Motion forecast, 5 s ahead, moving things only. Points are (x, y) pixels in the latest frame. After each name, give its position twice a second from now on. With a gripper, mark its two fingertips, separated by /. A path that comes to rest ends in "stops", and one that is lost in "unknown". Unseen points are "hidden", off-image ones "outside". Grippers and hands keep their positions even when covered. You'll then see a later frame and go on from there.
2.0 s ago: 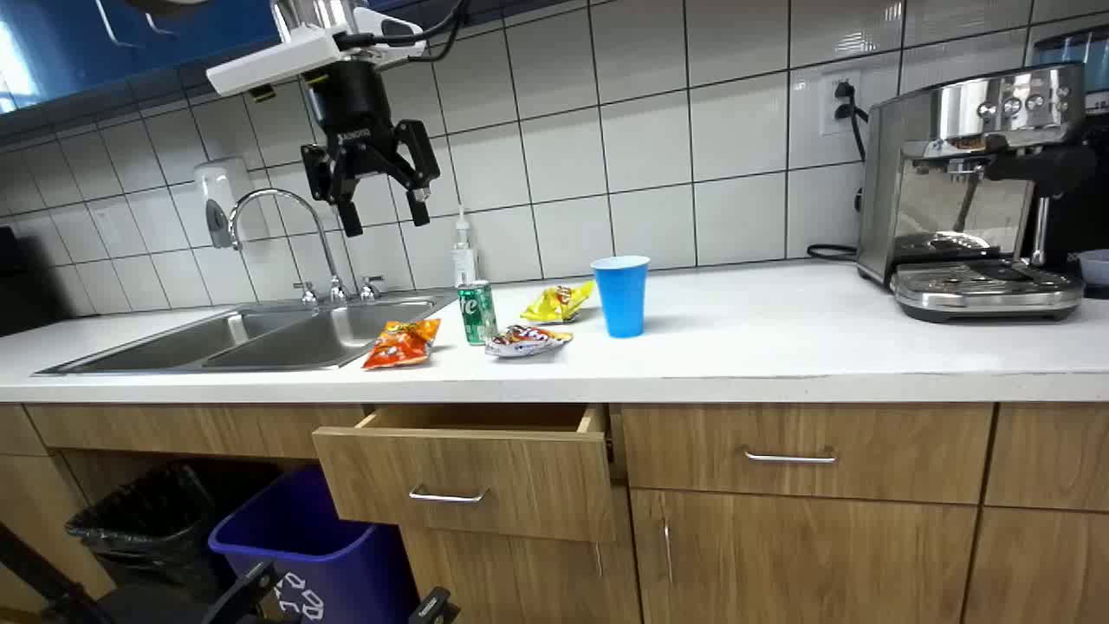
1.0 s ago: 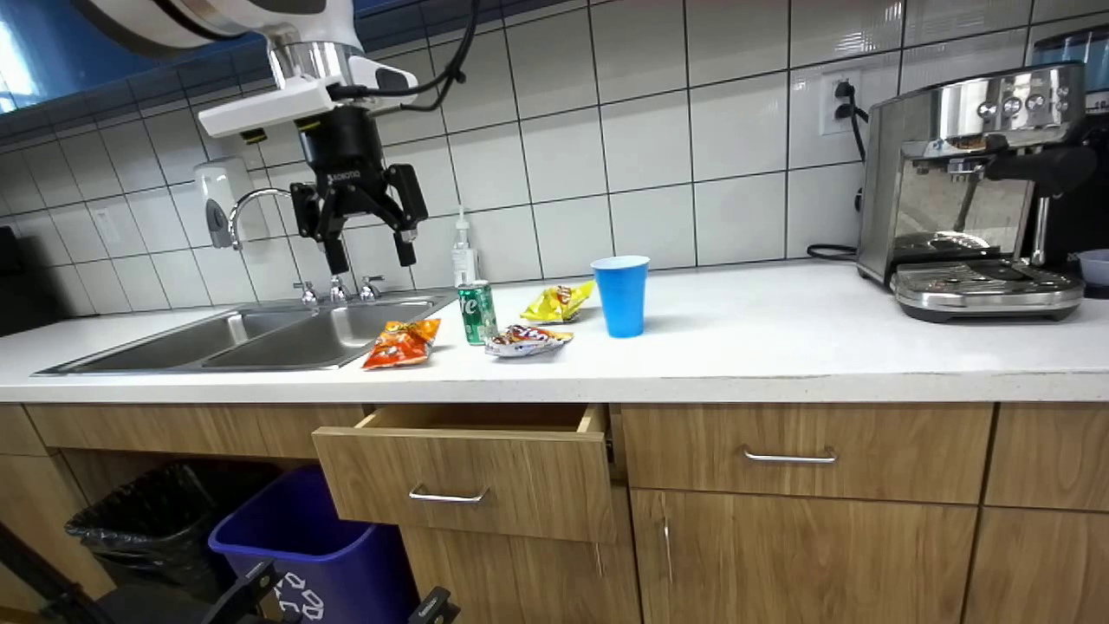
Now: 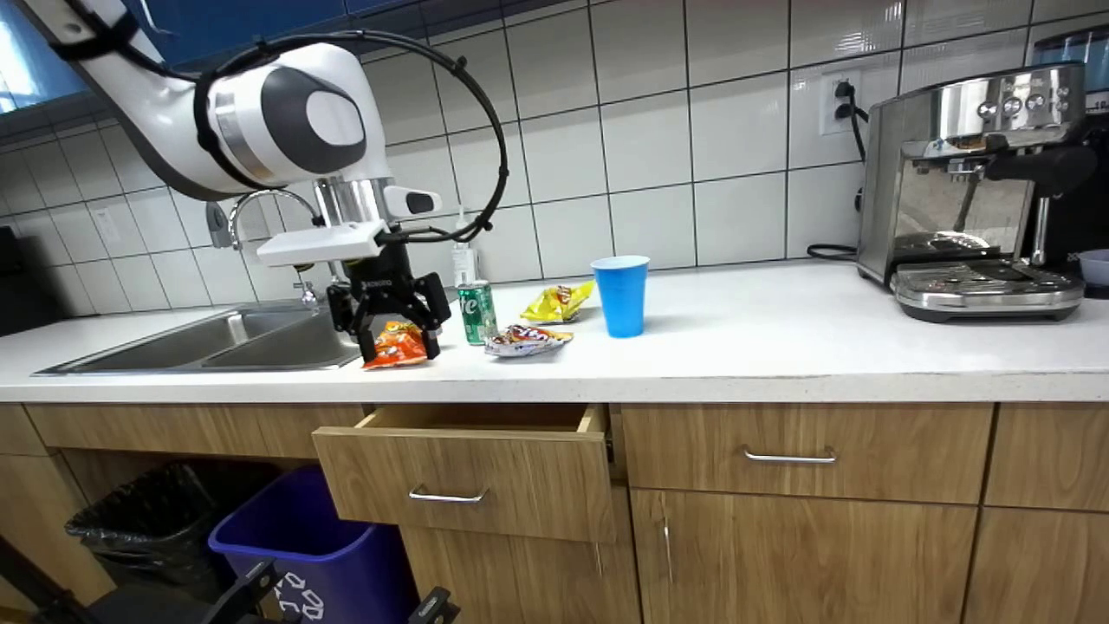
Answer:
wooden drawer with metal handle: (468, 470) (468, 470) (468, 470) (468, 470) (468, 470) (468, 470) (468, 470) (466, 472) (461, 478) (454, 487) (445, 497)
gripper: (433, 356)/(373, 360) (447, 382)/(390, 386) (456, 397)/(401, 399) (457, 411)/(402, 413) (458, 421)/(405, 421) (460, 434)/(407, 434) (459, 434)/(407, 434) (457, 437)/(404, 437) (450, 444)/(397, 443) (428, 452)/(374, 450) (413, 469)/(358, 466)

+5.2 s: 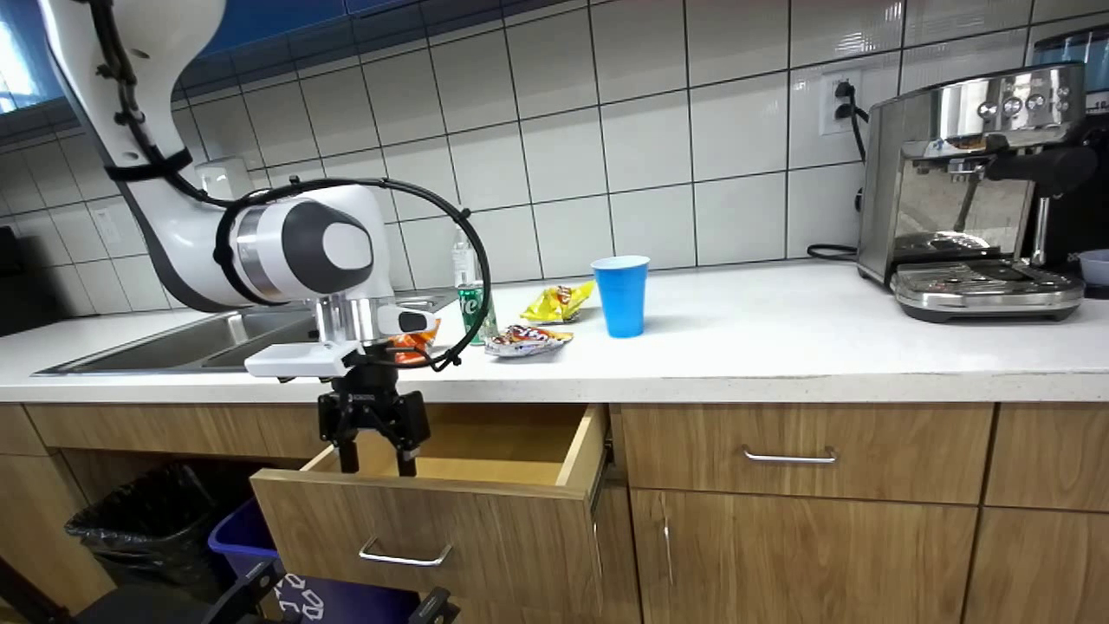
gripper: (407, 477)/(351, 474) (400, 482)/(344, 479) (392, 483)/(334, 480) (390, 457)/(334, 456) (400, 375)/(345, 378) (403, 350)/(349, 354) (400, 349)/(347, 353) (397, 320)/(344, 325) (410, 296)/(359, 301) (424, 294)/(374, 300) (426, 298)/(379, 305)

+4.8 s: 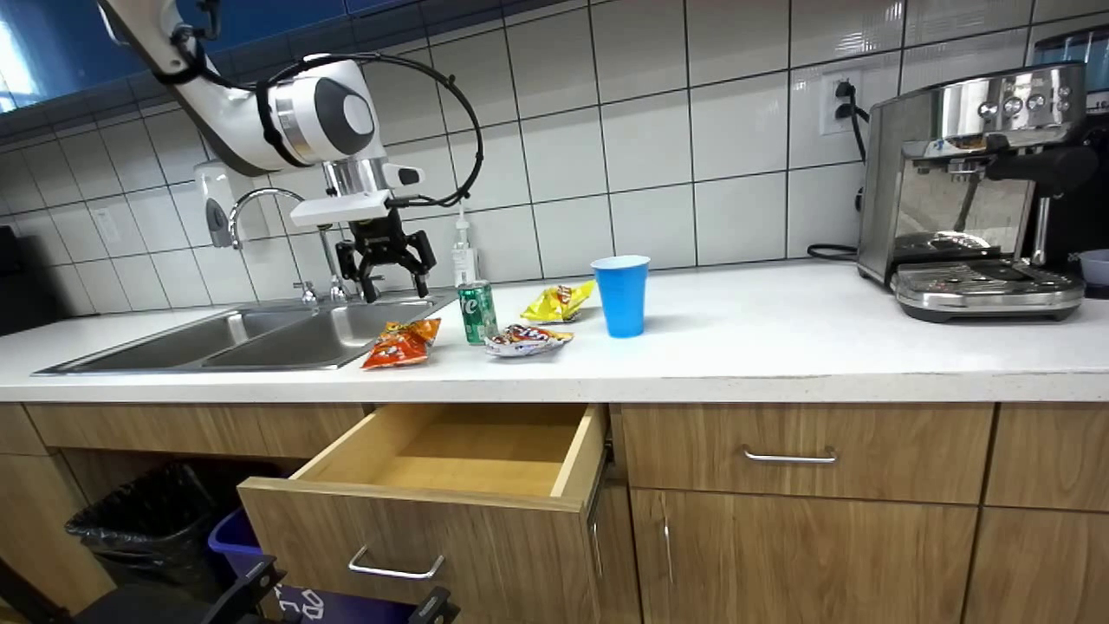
gripper: (424, 297)/(375, 303) (432, 304)/(386, 312) (435, 317)/(389, 324) (437, 320)/(392, 328) (438, 325)/(392, 332) (440, 326)/(395, 335) (440, 329)/(393, 340) (437, 324)/(388, 336) (437, 331)/(388, 343) stops

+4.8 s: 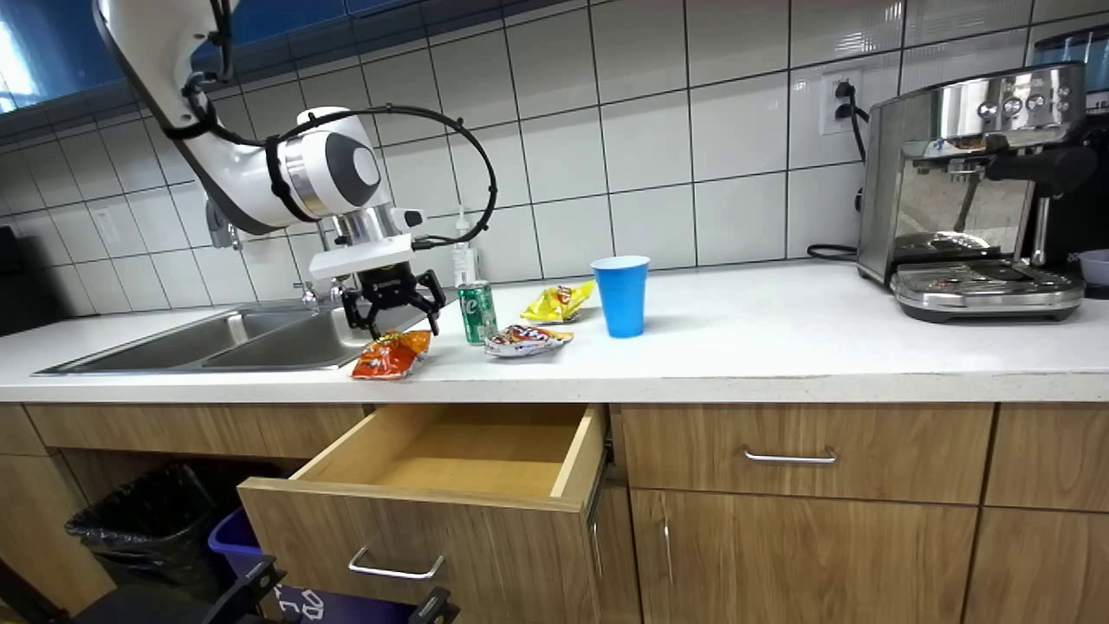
orange snack bag: (392, 355) (393, 361) (393, 368) (398, 441) (399, 475) stops
gripper: (435, 334)/(384, 348) (437, 339)/(384, 353) (438, 343)/(383, 358) (440, 345)/(385, 360) (440, 342)/(384, 357) (436, 334)/(380, 345) (439, 310)/(385, 318) (448, 282)/(396, 288) (469, 266)/(421, 271) (497, 254)/(450, 257) (513, 255)/(466, 258)

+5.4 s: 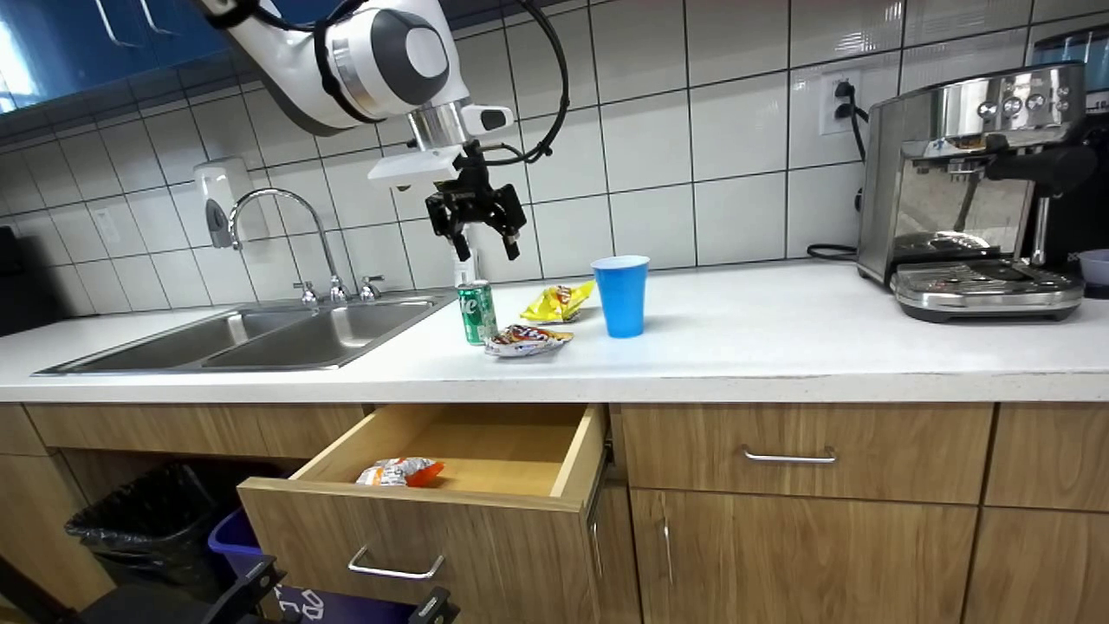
gripper: (515, 258)/(468, 261) (515, 258)/(468, 261) (520, 256)/(474, 258) (544, 259)/(500, 261) (555, 271)/(512, 273) (562, 289)/(518, 290) (564, 298)/(520, 300) (567, 308)/(523, 310) (569, 318)/(525, 319) stops

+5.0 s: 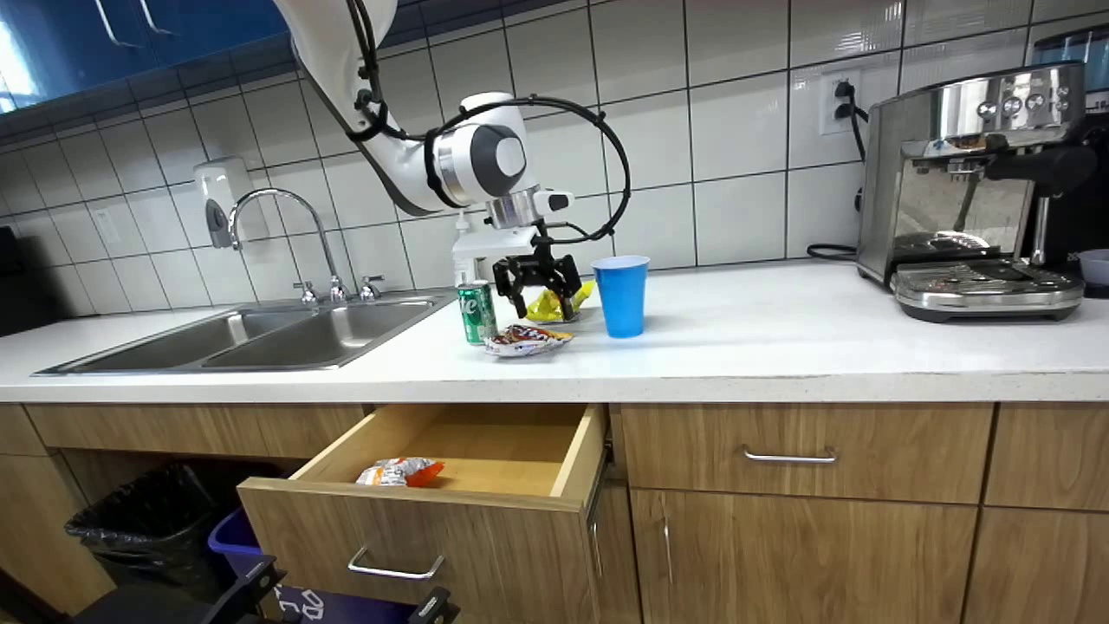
brown and orange Fritos bag: (527, 341) (527, 341) (527, 342) (527, 343) (527, 345) (525, 348) (520, 354) (514, 359) (502, 372) (501, 396) (522, 416)
gripper: (569, 318)/(525, 319) (567, 324)/(523, 326) (567, 328)/(522, 331) (566, 333)/(520, 337) (567, 336)/(521, 340) (564, 337)/(516, 341) (559, 345)/(510, 349) (552, 353)/(502, 356) (542, 362)/(490, 365) (521, 373)/(466, 376) (509, 371)/(452, 375)

